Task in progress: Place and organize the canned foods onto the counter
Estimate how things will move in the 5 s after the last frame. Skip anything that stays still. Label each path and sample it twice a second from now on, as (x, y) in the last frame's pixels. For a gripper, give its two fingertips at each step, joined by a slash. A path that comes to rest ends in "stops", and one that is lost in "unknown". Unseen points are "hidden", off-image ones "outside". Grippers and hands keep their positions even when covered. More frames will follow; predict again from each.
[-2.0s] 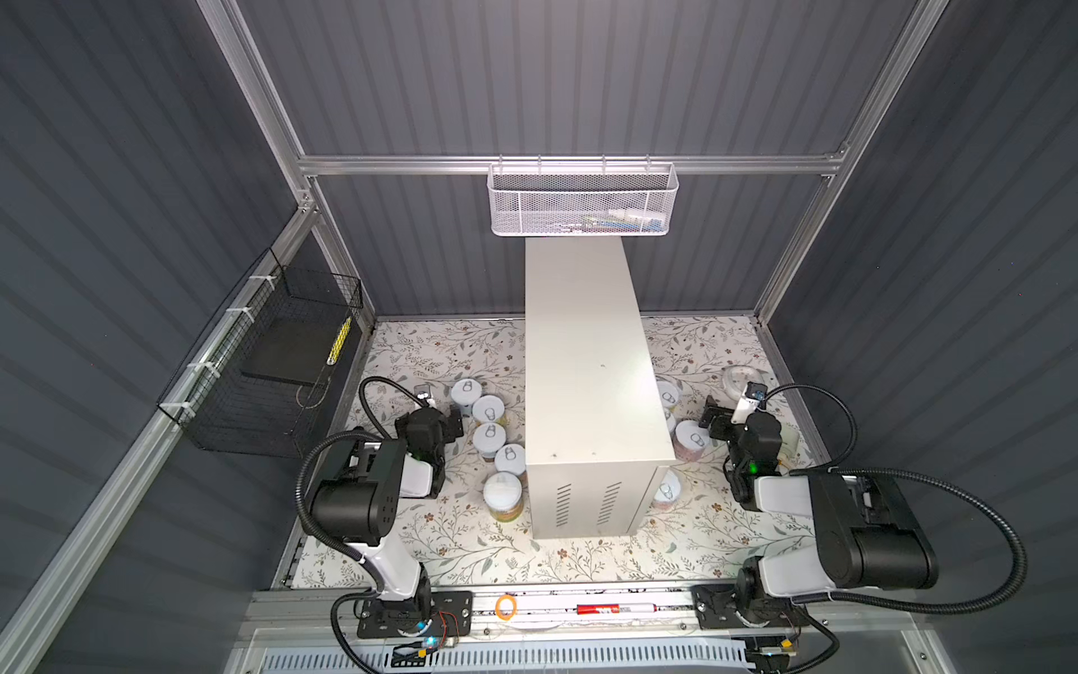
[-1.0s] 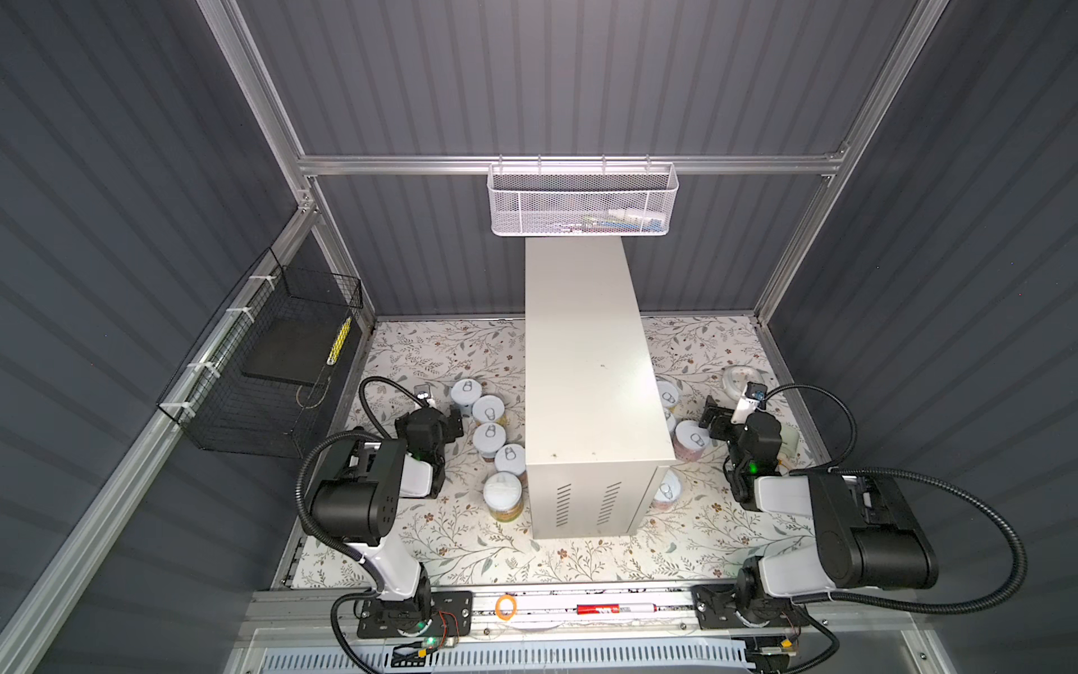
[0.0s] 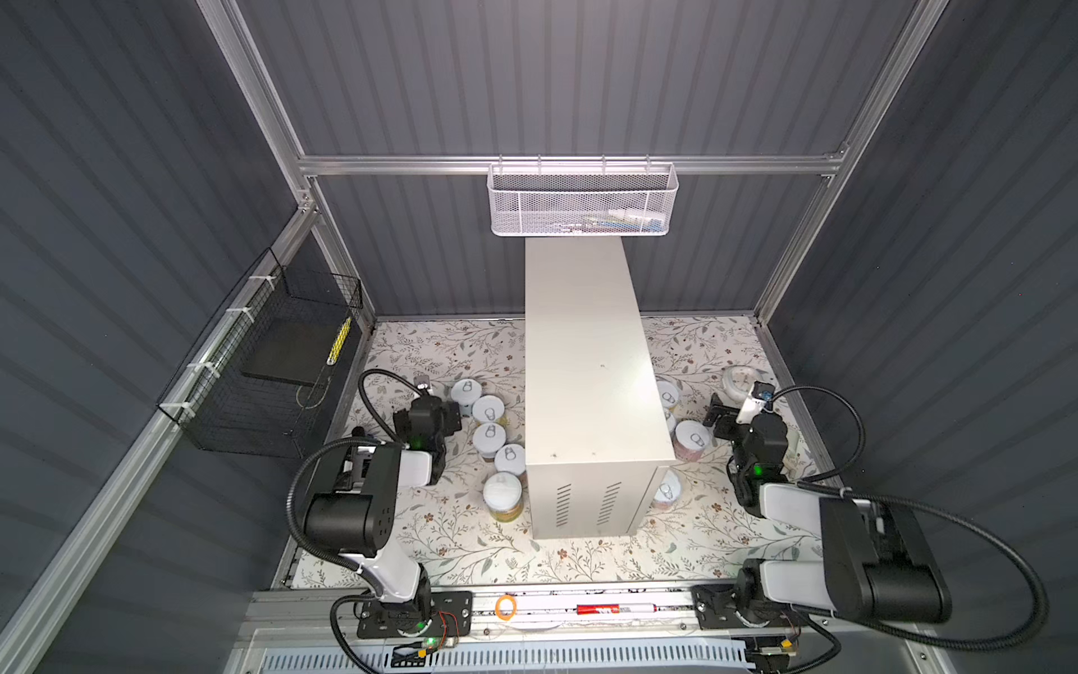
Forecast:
robot's left gripper: (407, 410)/(447, 403) (401, 390)/(442, 378) (429, 422)/(472, 410) (448, 459)/(488, 448) (478, 486)/(520, 484) (479, 491)/(521, 489) (472, 497)/(512, 493) (474, 492)/(507, 487) (461, 491)/(496, 487) (427, 394)/(469, 389) (469, 259)/(515, 262)
robot's right gripper: (716, 394)/(758, 402) (740, 367)/(782, 387) (703, 411)/(743, 429) (694, 420)/(734, 436) (692, 418)/(730, 434) (693, 418)/(731, 435) (693, 419)/(731, 435) (692, 422)/(730, 438) (691, 421)/(729, 437) (692, 420)/(730, 435) (695, 413)/(733, 428)

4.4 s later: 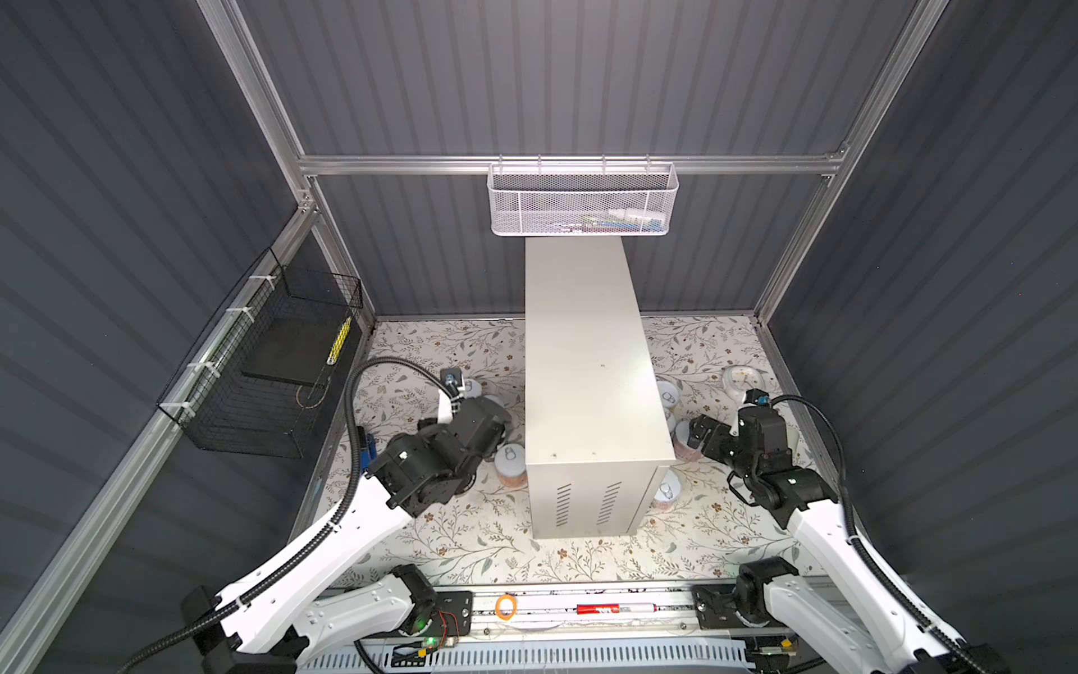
yellow-orange can with white lid: hidden hidden hidden (541, 278) (543, 277) (544, 277) (544, 278) (544, 278) (544, 278) (553, 265) (555, 245)
robot's left gripper: (438, 421)/(479, 417) (449, 277)/(496, 278) (502, 263)/(542, 267) (519, 270)/(557, 273) (526, 271)/(563, 273) (532, 258)/(575, 259) (524, 238)/(573, 242) (480, 273)/(513, 277) (516, 296)/(541, 301) (534, 287)/(556, 291) (533, 264)/(558, 266)
robot's right gripper: (691, 420)/(730, 436) (693, 416)/(731, 431) (713, 395)/(754, 410) (713, 369)/(755, 383) (694, 354)/(737, 363) (672, 345)/(714, 352) (669, 337)/(712, 341) (679, 341)/(722, 344) stops

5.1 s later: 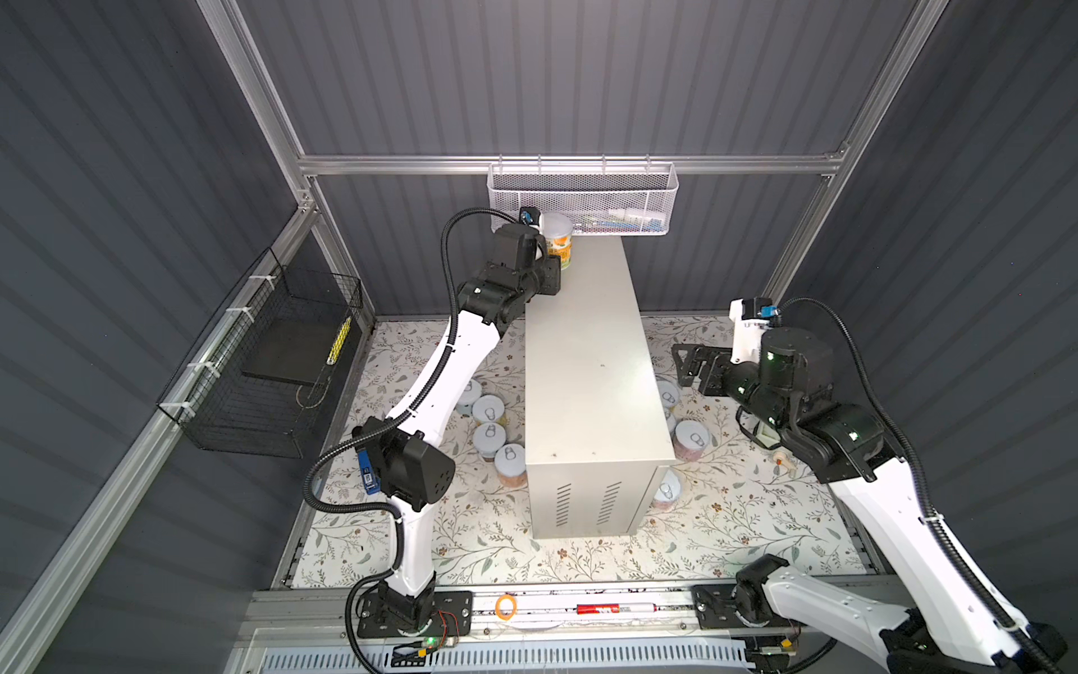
robot's left gripper: (530, 260)/(556, 262) (524, 258)/(555, 259) (472, 276)/(524, 279) (427, 386)/(479, 387) (443, 448)/(486, 445) (450, 460)/(491, 453) stops
robot's right gripper: (674, 347)/(719, 350) (673, 345)/(719, 348) (713, 372)/(761, 381) (714, 432)/(760, 444) (684, 459)/(724, 472) (660, 463)/(698, 475) (644, 470)/(682, 480) (638, 476)/(675, 487) (649, 479)/(684, 493) (651, 481)/(684, 494) (656, 484)/(687, 496)

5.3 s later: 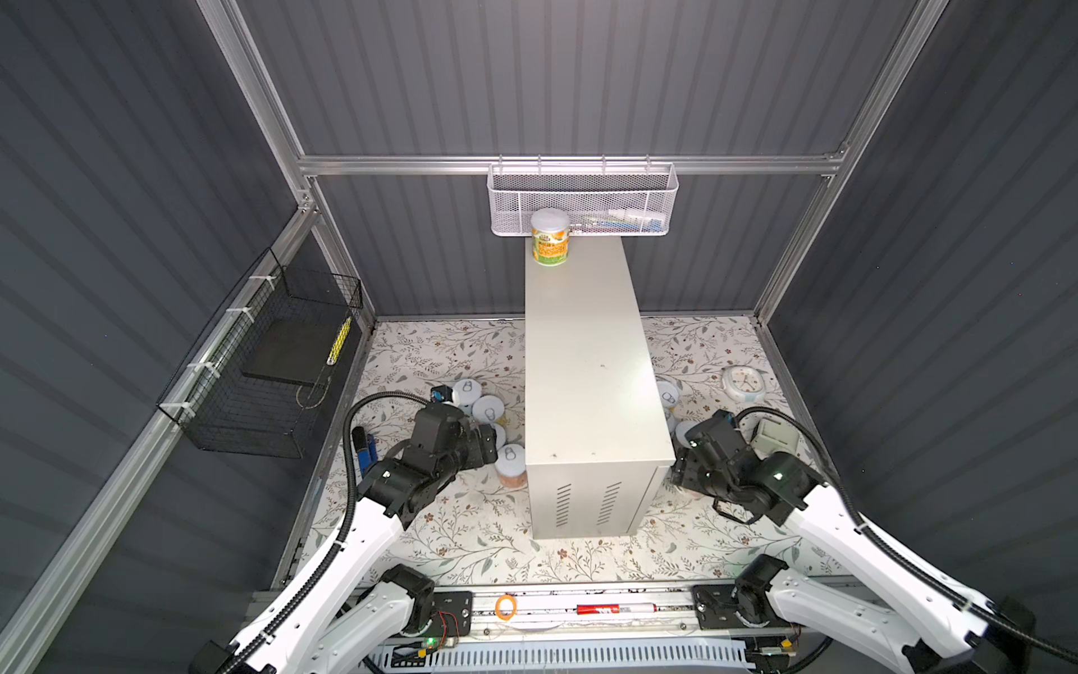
pink pull-tab can: hidden hidden hidden hidden (617, 330) (617, 329) (618, 329) (618, 329) (618, 321) (612, 299) (602, 272)
robot's left gripper: (454, 440)/(494, 434) (439, 390)/(485, 386) (454, 343)/(503, 345) (461, 342)/(509, 346) (471, 347)/(516, 351) (471, 351)/(517, 354) (468, 351)/(513, 355) (466, 364)/(509, 368) stops
robot's right gripper: (669, 462)/(702, 473) (713, 397)/(754, 407) (667, 319)/(707, 319) (611, 322)/(647, 316) (594, 326)/(629, 319) (586, 318)/(625, 311) (613, 296)/(654, 288) (619, 339)/(649, 330) (611, 338)/(639, 332) (607, 314)/(629, 311) (598, 279)/(620, 277)

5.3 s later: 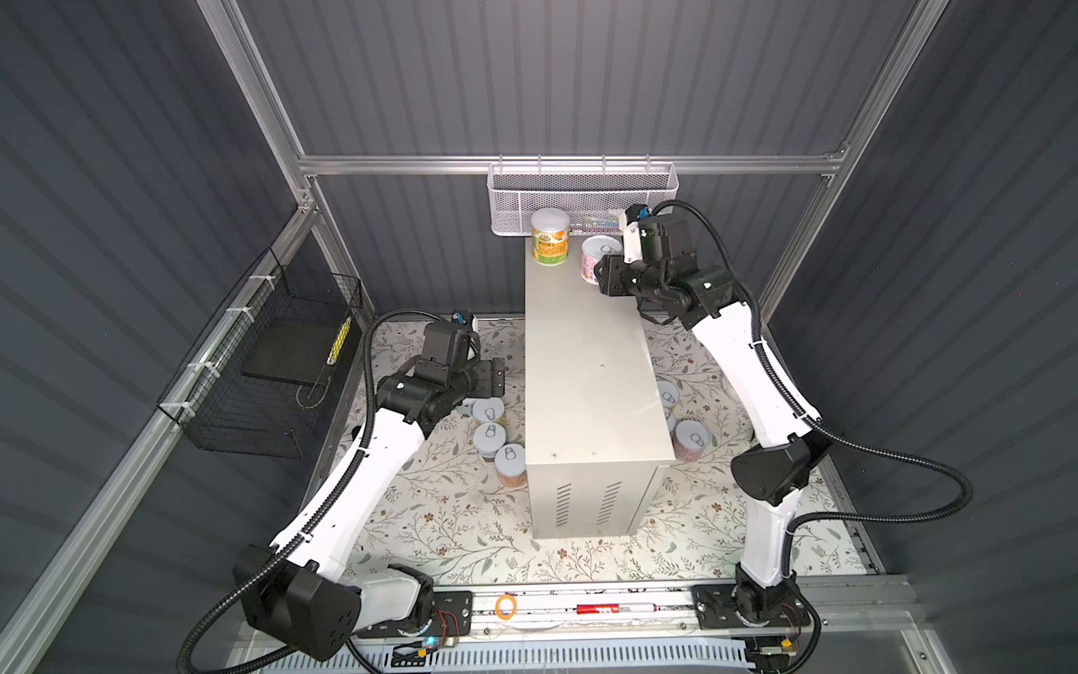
robot's left gripper: (459, 368)/(501, 370) (459, 371)/(500, 372) (457, 370)/(499, 370) (455, 379)/(497, 378) (447, 426)/(488, 421) (460, 456)/(502, 452) (464, 459)/(507, 453) (473, 469)/(513, 462) (450, 478)/(491, 466) (432, 484)/(476, 468) (463, 465)/(504, 453)
robot's right gripper: (597, 267)/(618, 267) (602, 253)/(621, 255) (599, 248)/(617, 250) (606, 244)/(628, 247) (655, 318)/(687, 320) (671, 407)/(709, 413) (672, 429)/(712, 438) stops

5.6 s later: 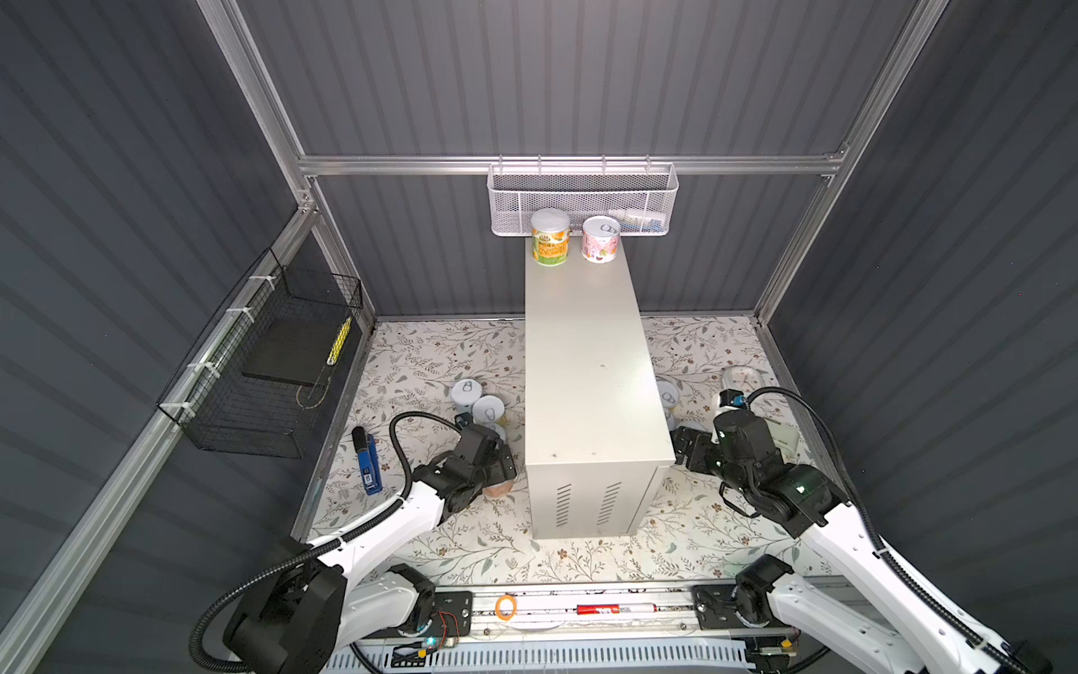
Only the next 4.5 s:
peach-orange pull-tab can: (497, 475) hidden hidden hidden hidden hidden (546, 310) stops
robot's left gripper: (470, 468)/(509, 457) (473, 471)/(512, 462) (472, 476)/(504, 469) (467, 479)/(499, 473) (448, 411)/(487, 411) (473, 316)/(515, 323) (516, 297)/(556, 308) (535, 299)/(573, 310) (533, 290)/(582, 304) (527, 259)/(579, 271)
robot's right gripper: (668, 432)/(707, 441) (666, 432)/(705, 441) (664, 433)/(703, 441) (664, 433)/(703, 441) (671, 430)/(710, 439) (681, 419)/(722, 428) (698, 393)/(740, 402) (692, 373)/(733, 379) (680, 363)/(722, 367) (675, 358)/(716, 361)

